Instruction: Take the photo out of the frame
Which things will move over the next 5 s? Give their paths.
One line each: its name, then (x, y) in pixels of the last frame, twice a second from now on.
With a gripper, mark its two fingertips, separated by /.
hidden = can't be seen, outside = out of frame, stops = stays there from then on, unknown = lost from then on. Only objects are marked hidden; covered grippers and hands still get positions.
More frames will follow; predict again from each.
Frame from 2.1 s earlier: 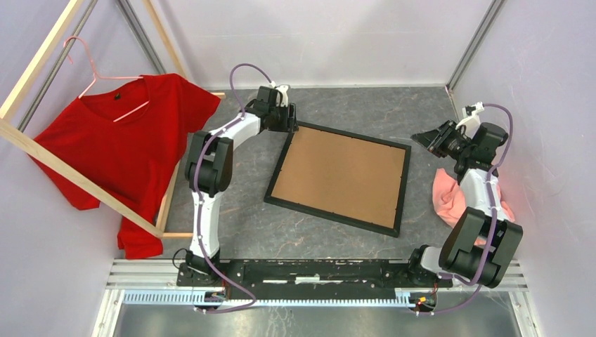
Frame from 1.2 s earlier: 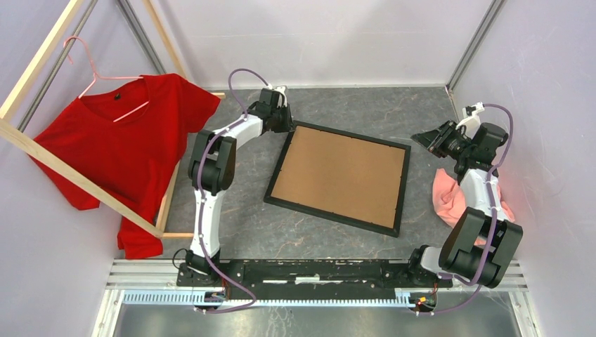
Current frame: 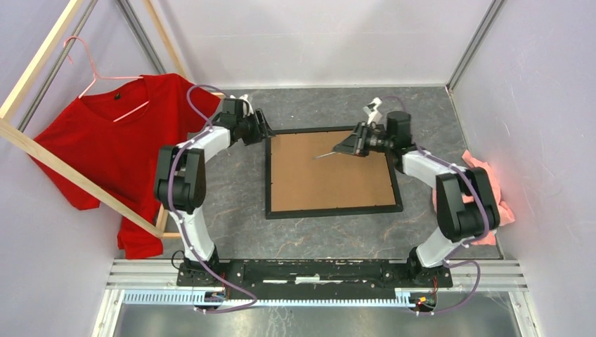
thin screwdriver: (335, 152) (315, 164) (296, 175) (293, 172) stops
robot's left gripper: (261, 139)/(273, 134) (258, 156)/(269, 153) (265, 166)/(272, 164) stops
robot's right gripper: (335, 148)/(336, 149) (299, 162)/(301, 163) (295, 171)/(296, 172) (291, 167)/(292, 168) (294, 168)/(295, 169) (294, 169)/(296, 170) (292, 170)/(294, 171) stops

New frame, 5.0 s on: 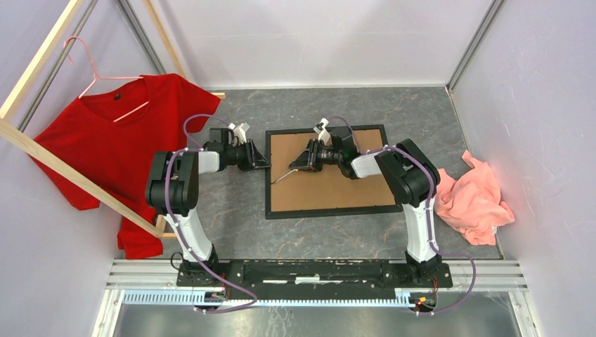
thin screwdriver: (292, 171) (296, 166) (300, 160) (303, 155) (307, 149) (310, 143) (310, 143) (310, 145) (309, 148) (308, 150) (308, 154)
robot's left gripper: (267, 166)/(270, 165) (267, 165)/(271, 164) (267, 165)/(271, 164) (267, 165)/(271, 164) (267, 165)/(271, 164) (259, 154)/(271, 152) (282, 143)/(290, 151) (296, 165)/(296, 169) (295, 168)/(295, 169) (294, 170)/(294, 170) (291, 174)/(291, 174)
robot's right gripper: (290, 167)/(291, 168) (291, 169)/(293, 170) (299, 155)/(300, 156) (298, 160)/(299, 161) (294, 164)/(296, 165) (311, 139)/(313, 139) (308, 140)/(309, 140) (308, 139)/(308, 139) (307, 143)/(307, 142) (305, 146)/(306, 145) (308, 155)/(308, 154)

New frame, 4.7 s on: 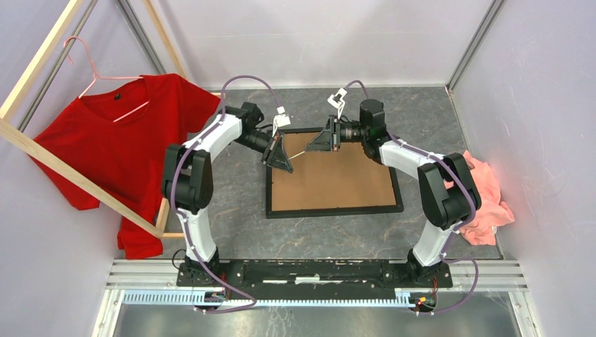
thin screwdriver: (308, 151) (307, 157) (306, 162) (299, 172) (295, 175) (294, 174) (294, 175) (294, 176) (293, 175) (291, 175) (287, 174)
robot's left gripper: (292, 170)/(292, 170) (291, 174)/(291, 174) (277, 156)/(278, 160) (265, 158)/(274, 160) (265, 165)/(273, 165) stops
robot's right gripper: (306, 148)/(307, 147) (308, 157)/(308, 156) (309, 161)/(310, 160) (305, 172)/(306, 172) (297, 175)/(298, 176) (295, 173)/(297, 174) (296, 175)/(298, 176) (296, 175)/(297, 176) stops

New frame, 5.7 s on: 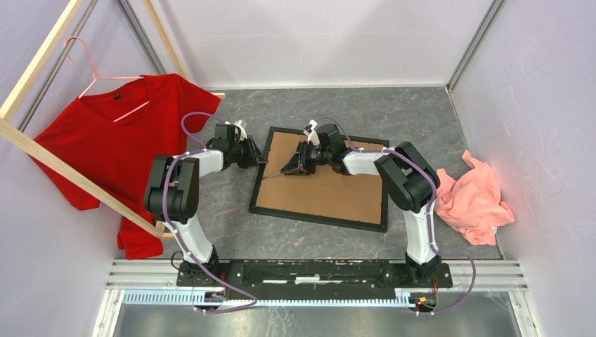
thin screwdriver: (282, 173) (278, 172) (273, 168) (271, 167) (270, 167) (285, 158) (312, 147) (347, 140) (378, 133) (383, 132) (385, 131)
robot's left gripper: (263, 163)/(267, 161) (261, 162)/(266, 160) (259, 157)/(264, 156) (258, 157)/(263, 155) (257, 156)/(263, 155) (259, 157)/(264, 155) (258, 157)/(263, 156) (259, 141)/(274, 143) (310, 205)/(308, 226) (304, 212)/(302, 227) (307, 218)/(306, 223)
robot's right gripper: (282, 173)/(284, 174) (278, 171)/(280, 172) (271, 168)/(273, 169) (270, 167)/(272, 168) (268, 166)/(270, 167) (278, 167)/(281, 167) (310, 156)/(312, 155) (360, 138)/(362, 138) (378, 134)/(380, 134) (385, 133)/(386, 133) (385, 132)/(387, 132)

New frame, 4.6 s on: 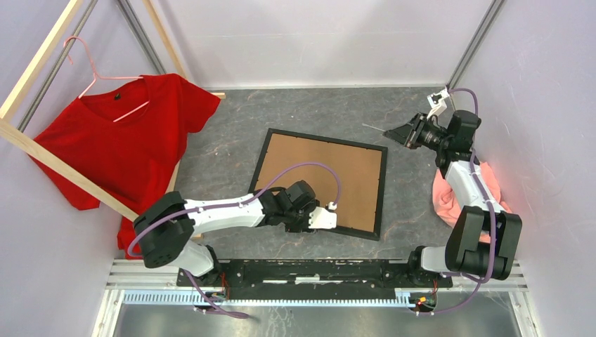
black picture frame with brown backing: (319, 182) (325, 177) (335, 173) (341, 170) stops
thin screwdriver: (385, 131) (385, 131) (389, 129) (393, 124) (360, 130) (313, 163) (302, 173) (301, 174) (300, 173) (295, 167) (289, 165)
robot's left gripper: (304, 213)/(303, 227) (311, 216)/(310, 221) (331, 210)/(332, 214) (336, 202)/(340, 211) (284, 137)/(296, 143) (278, 157)/(289, 158) (277, 159)/(288, 160) (278, 163)/(284, 163) stops
robot's right gripper: (385, 133)/(387, 133) (385, 132)/(387, 132) (389, 131)/(391, 131) (395, 126)/(397, 126) (350, 131)/(352, 131) (304, 168)/(306, 168) (304, 172)/(306, 172) (301, 174)/(303, 174) (301, 172)/(303, 173) (295, 165)/(298, 165) (288, 165)/(291, 164)

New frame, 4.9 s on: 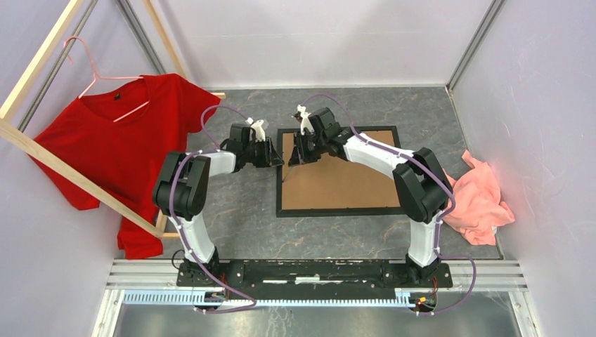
black picture frame with brown backing: (341, 170) (341, 170) (338, 177) (338, 177) (338, 178) (341, 182) (344, 186) stops
thin screwdriver: (290, 165) (288, 167) (281, 167) (300, 155) (319, 143) (360, 140) (402, 138) (380, 126) (353, 138) (351, 143) (348, 146)
robot's left gripper: (278, 163)/(283, 163) (278, 163)/(283, 162) (276, 161)/(281, 161) (276, 161)/(280, 161) (278, 160)/(282, 160) (279, 172)/(283, 172) (277, 146)/(283, 146) (296, 113)/(309, 120) (322, 143)/(325, 153) (328, 150)/(329, 160) (331, 158)/(330, 163)
robot's right gripper: (289, 164)/(292, 164) (285, 166)/(287, 165) (278, 166)/(281, 165) (280, 165)/(283, 164) (315, 140)/(317, 139) (362, 138)/(364, 139) (401, 135)/(404, 135) (381, 125)/(383, 125) (351, 134)/(352, 134) (350, 137)/(350, 137) (347, 142)/(347, 142)

